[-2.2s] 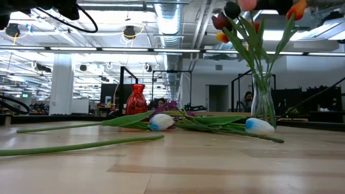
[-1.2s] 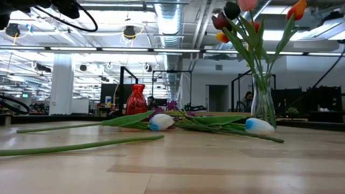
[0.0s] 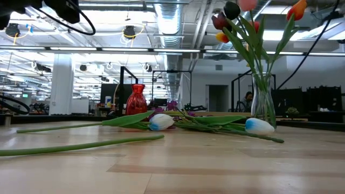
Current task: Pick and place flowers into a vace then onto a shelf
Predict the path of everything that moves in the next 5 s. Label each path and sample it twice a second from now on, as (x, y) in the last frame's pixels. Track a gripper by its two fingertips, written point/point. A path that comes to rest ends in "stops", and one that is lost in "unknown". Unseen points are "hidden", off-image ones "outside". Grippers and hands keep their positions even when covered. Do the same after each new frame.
robot's left gripper: outside (80, 15)/(68, 6) (77, 88)/(70, 83) (77, 112)/(70, 109) (90, 125)/(87, 125) (87, 134)/(84, 135) (88, 111)/(88, 111) outside outside outside outside

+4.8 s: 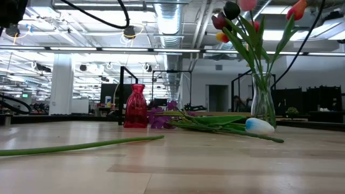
white and blue tulip: hidden hidden hidden (86, 6) (101, 18) (109, 22) (111, 23) (112, 23) (113, 24) stops

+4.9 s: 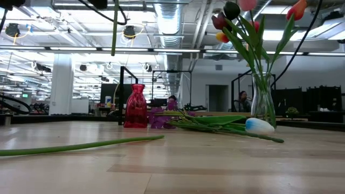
white and blue tulip: (115, 24) (110, 25) (121, 26) (125, 28) (134, 32) (138, 45) (140, 60) (144, 70) stops
robot's left gripper: outside outside (125, 16)/(125, 16) (127, 23)/(127, 22) (136, 28)/(136, 28) (141, 43)/(141, 43) (141, 53)/(141, 51) (136, 71)/(137, 66) (125, 54)/(124, 47) (121, 41)/(117, 33) (121, 41)/(117, 32)
robot's right gripper: outside outside outside outside outside outside outside outside (203, 14)/(206, 24) (252, 80)/(251, 78) (237, 111)/(239, 106)

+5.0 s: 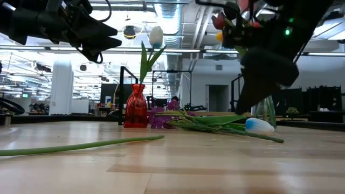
white and blue tulip: (222, 122) (222, 122) (227, 122) (239, 94) (254, 48) (259, 12) (222, 17) (193, 17) (177, 11) (160, 5) (156, 4)
robot's left gripper: (121, 41)/(117, 32) (121, 41)/(117, 32) (121, 41)/(117, 32) (120, 40)/(116, 31) (111, 28)/(101, 17) (117, 12)/outside (148, 10)/outside (163, 22)/(154, 7) (165, 18)/(155, 1) (163, 22)/(154, 6) (164, 24)/(156, 9)
robot's right gripper: (237, 111)/(239, 106) (232, 121)/(236, 116) (235, 123)/(235, 123) (255, 104)/(255, 104) (271, 29)/(271, 29) outside (233, 7)/(233, 7) (229, 4)/(229, 4) (218, 4)/(218, 4) (200, 4)/(200, 4) outside

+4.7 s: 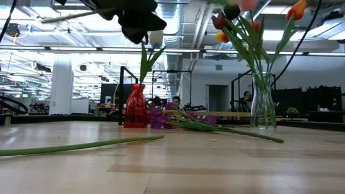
white and blue tulip: (154, 3) (158, 5) (166, 7) (169, 12) (142, 10) hidden hidden (37, 3) (43, 5) (53, 11) (75, 22)
robot's left gripper: (163, 23)/(155, 8) (165, 24)/(157, 9) (163, 18)/(162, 16) (164, 20)/(164, 20) (144, 32)/(144, 32) outside outside outside outside outside outside

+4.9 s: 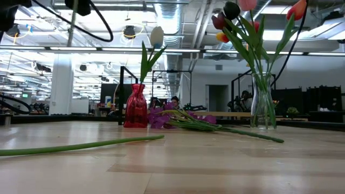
white and blue tulip: (73, 20) (85, 28) (87, 29) (88, 30) (87, 30) (92, 27) (101, 22) (110, 22) (112, 23) (120, 27) (138, 32)
robot's left gripper: outside outside outside outside outside outside outside outside outside outside (155, 12)/(155, 12)

